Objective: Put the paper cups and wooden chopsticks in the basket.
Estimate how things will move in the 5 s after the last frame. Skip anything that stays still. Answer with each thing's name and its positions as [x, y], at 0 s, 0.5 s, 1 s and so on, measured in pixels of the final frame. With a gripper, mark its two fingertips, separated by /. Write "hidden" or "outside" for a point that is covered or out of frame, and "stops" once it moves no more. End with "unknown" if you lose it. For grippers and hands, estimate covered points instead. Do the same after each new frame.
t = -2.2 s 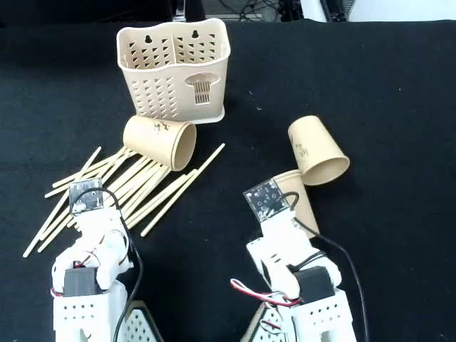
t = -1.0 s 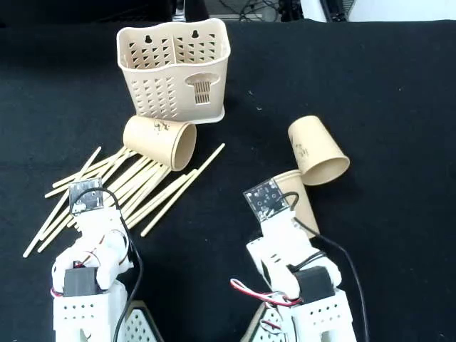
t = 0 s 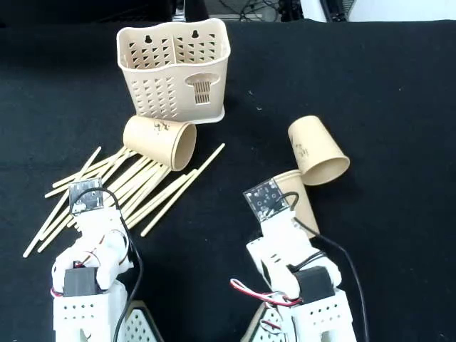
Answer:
brown paper cup: [317, 150] [317, 150] [317, 150] [317, 150] [317, 150] [317, 149] [316, 147] [317, 139] [324, 130] [343, 119] [366, 139]
right gripper: [269, 224]/[276, 221] [275, 216]/[282, 212] [293, 202]/[301, 199] [319, 177]/[329, 175] [309, 149]/[324, 145] [314, 156]/[333, 155] [318, 161]/[338, 163] [319, 157]/[332, 158] [326, 150]/[333, 149] [355, 140]/[361, 135] [380, 156]/[385, 151]

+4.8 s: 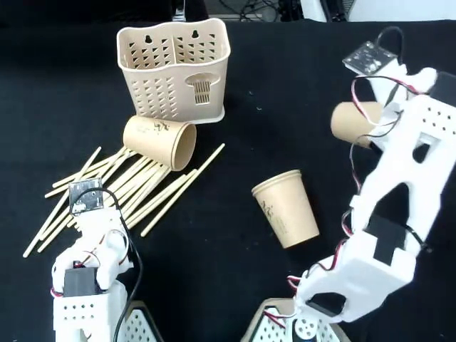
brown paper cup: [367, 126] [366, 158] [354, 167] [337, 167] [331, 156] [323, 155] [318, 155] [318, 155] [318, 155] hidden [318, 155]
right gripper: [380, 144]/[385, 139] [379, 174]/[384, 169] [369, 181]/[373, 176] [349, 179]/[354, 174] [332, 167]/[338, 163] [320, 161]/[332, 152] [311, 155]/[328, 142] [282, 178]/[294, 163] [273, 186]/[283, 169] [276, 179]/[288, 164] [269, 177]/[284, 164]

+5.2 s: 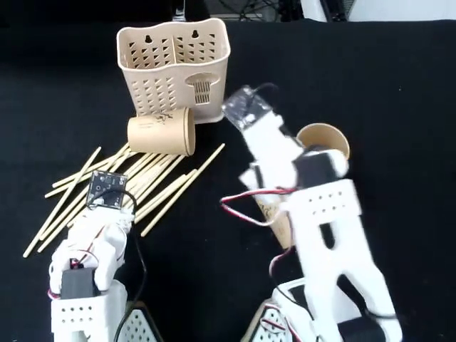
brown paper cup: [162, 133] [162, 133] [160, 133] [161, 136] [181, 140] [250, 126] [340, 116] [355, 125] [346, 138] [333, 144] [321, 147]
left gripper: [98, 215]/[107, 217] [85, 217]/[94, 217] stops
right gripper: [264, 177]/[281, 166] [188, 151]/[205, 140] [177, 147]/[189, 139] [178, 148]/[184, 143] [192, 153]/[198, 148] [262, 144]/[268, 137] [351, 144]/[354, 136] [366, 151]/[368, 143] [360, 160]/[363, 151] [354, 164]/[360, 147] [340, 169]/[354, 142]

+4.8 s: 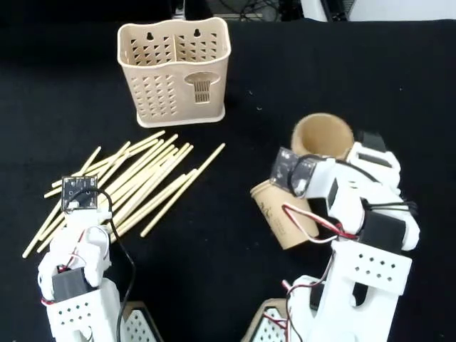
brown paper cup: [286, 209] [285, 209] [284, 209] [284, 209] [284, 209] [270, 205] [249, 201] [244, 200] [242, 201] [242, 214] [250, 185]
right gripper: [353, 165]/[366, 135] [321, 175]/[336, 152] [289, 185]/[307, 170] [291, 206]/[312, 193] [301, 213]/[323, 202] [290, 213]/[310, 201] [269, 204]/[288, 190] [261, 183]/[279, 169] [253, 178]/[265, 163] [251, 193]/[256, 182] [257, 171]/[260, 164]

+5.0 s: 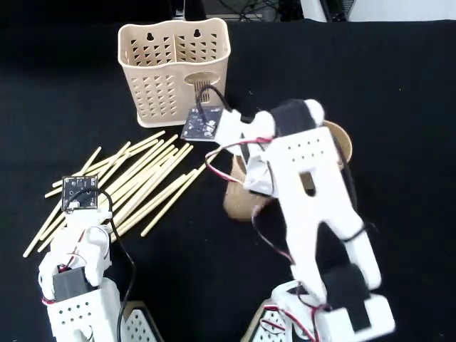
brown paper cup: [250, 185] [258, 178] [260, 154] [262, 131] [330, 108] [350, 111] [331, 129] [325, 139] [323, 145] stops
right gripper: [257, 171]/[260, 164] [259, 174]/[261, 167] [263, 153]/[267, 145] [268, 132]/[272, 124] [334, 111]/[339, 104] [353, 115]/[357, 107] [335, 132]/[339, 124] [328, 141]/[332, 132] [324, 147]/[330, 135] [318, 148]/[331, 133] [319, 143]/[334, 128]

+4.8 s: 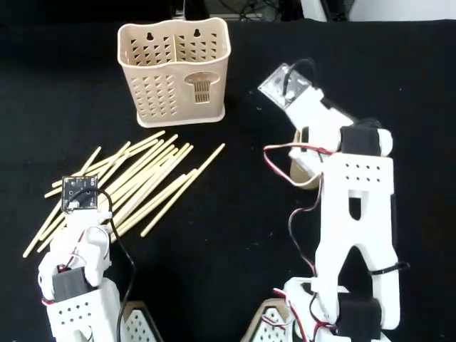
right gripper: [316, 149]/[330, 134] [325, 135]/[339, 120] [351, 134]/[371, 133] [343, 134]/[359, 133] [335, 133]/[347, 133] [328, 133]/[336, 133] [324, 139]/[332, 139] [327, 133]/[335, 133] [326, 131]/[333, 131] [324, 128]/[332, 128] [323, 126]/[331, 126]

